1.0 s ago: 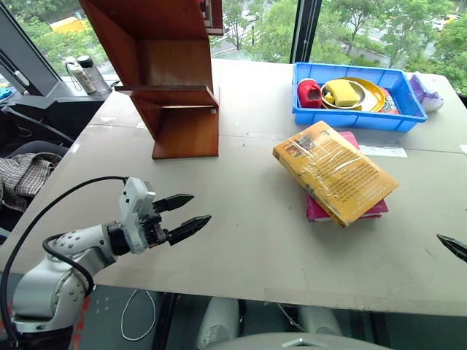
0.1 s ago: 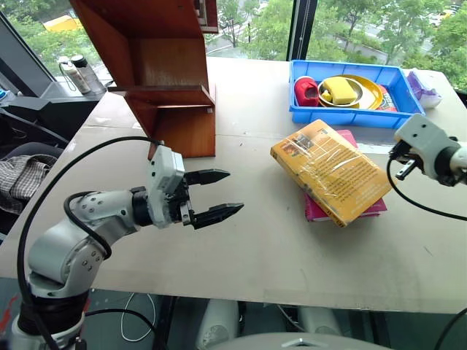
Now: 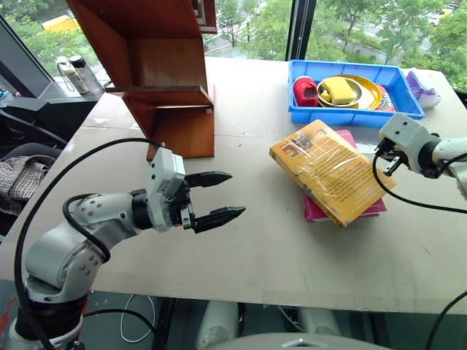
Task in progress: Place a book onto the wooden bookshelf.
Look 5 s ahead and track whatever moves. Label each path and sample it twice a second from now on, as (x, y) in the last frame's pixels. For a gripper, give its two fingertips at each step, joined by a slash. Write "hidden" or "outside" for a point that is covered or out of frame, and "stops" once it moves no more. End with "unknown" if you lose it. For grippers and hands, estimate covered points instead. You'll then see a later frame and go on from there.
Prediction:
yellow book: (333, 172) (303, 178) (273, 183) (269, 188) (269, 188) (273, 188) (267, 128) (268, 69) (199, 61) (179, 67) (175, 73)
pink book: (339, 176) (311, 180) (283, 184) (281, 187) (281, 187) (284, 186) (287, 186) (289, 187) (285, 187) (283, 186) (279, 185)
left gripper: (233, 176)/(246, 209) (222, 181)/(237, 211) (212, 185)/(229, 213) (195, 209)/(212, 220) (225, 206)/(223, 212) (249, 182)/(244, 197) (251, 146)/(245, 156) (247, 98)/(242, 104) (185, 61)/(187, 72) (171, 62)/(174, 74) (174, 66)/(177, 81)
right gripper: (378, 152)/(386, 174) (344, 152)/(351, 175) (310, 153)/(316, 176) (365, 157)/(356, 178) (378, 156)/(375, 201) (374, 152)/(369, 197) (376, 137)/(366, 176) (391, 119)/(377, 152) (400, 102)/(381, 135) (393, 91)/(376, 126) (394, 88)/(377, 123)

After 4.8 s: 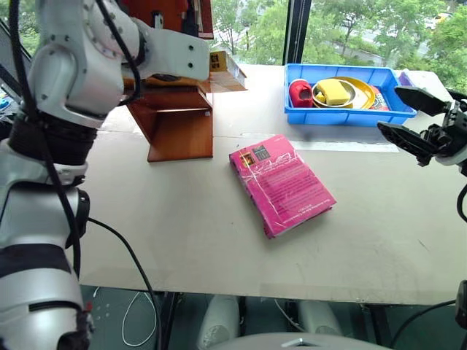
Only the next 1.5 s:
yellow book: (179, 71) (169, 76) (161, 74) (165, 76)
left gripper: (176, 64)/(179, 78) (171, 69)/(174, 85) (163, 67)/(166, 85) (163, 58)/(162, 100)
right gripper: (394, 88)/(377, 123) (395, 87)/(377, 122) (397, 85)/(380, 121) (398, 77)/(382, 117)

